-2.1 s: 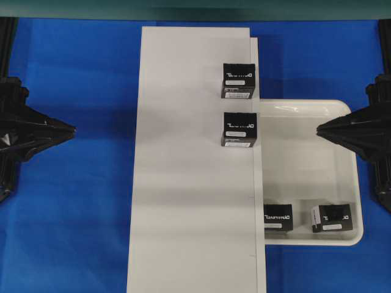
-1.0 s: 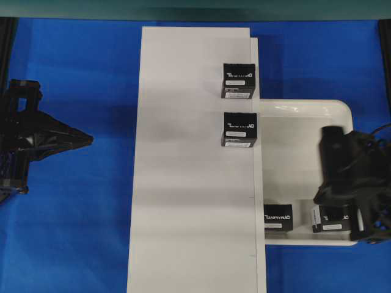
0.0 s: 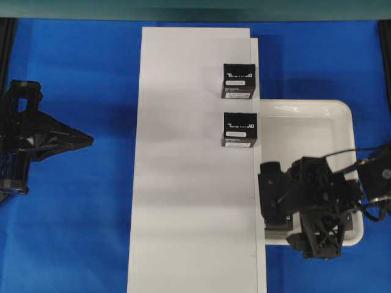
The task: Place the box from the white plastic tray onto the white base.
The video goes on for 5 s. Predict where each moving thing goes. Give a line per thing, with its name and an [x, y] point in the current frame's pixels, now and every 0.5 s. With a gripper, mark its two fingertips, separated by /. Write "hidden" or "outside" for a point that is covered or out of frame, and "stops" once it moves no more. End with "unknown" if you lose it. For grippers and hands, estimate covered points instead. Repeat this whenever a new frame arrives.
black Dynamixel box: [277, 218] [277, 218] [277, 218] [278, 214] [283, 203] [288, 191] [262, 181] [244, 179] [240, 180] stops
robot's right gripper: [290, 246]/[283, 200] [280, 243]/[275, 199] [273, 240]/[270, 198] [277, 231]/[277, 205] [292, 228]/[292, 201] [295, 210]/[296, 180] [261, 200]/[263, 170] [241, 198]/[242, 170] [236, 200]/[237, 173] [237, 198]/[239, 171] [235, 205]/[238, 162]

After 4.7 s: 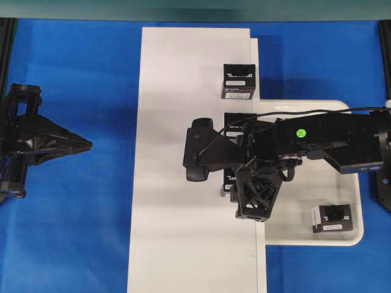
robot's left gripper: [86, 149]/[86, 149] [86, 149]/[86, 149] [86, 150]/[86, 150] [86, 150]/[86, 150] [85, 149]/[85, 149] [84, 148]/[84, 148] [77, 147]/[77, 148] stops
robot's right gripper: [237, 198]/[238, 171] [228, 205]/[231, 161] [229, 199]/[231, 151] [262, 191]/[261, 139] [314, 183]/[309, 130] [364, 181]/[354, 128] [375, 181]/[364, 129] stops

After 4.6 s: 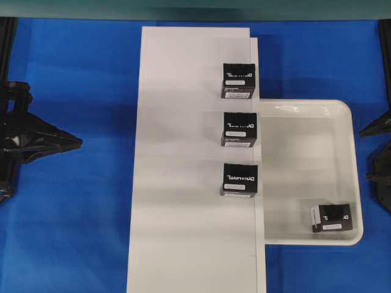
robot's left gripper: [74, 147]/[74, 147] [74, 147]/[74, 147] [74, 147]/[74, 147] [60, 141]/[60, 141] [60, 143]/[60, 143] [60, 143]/[60, 143] [62, 147]/[62, 147] stops

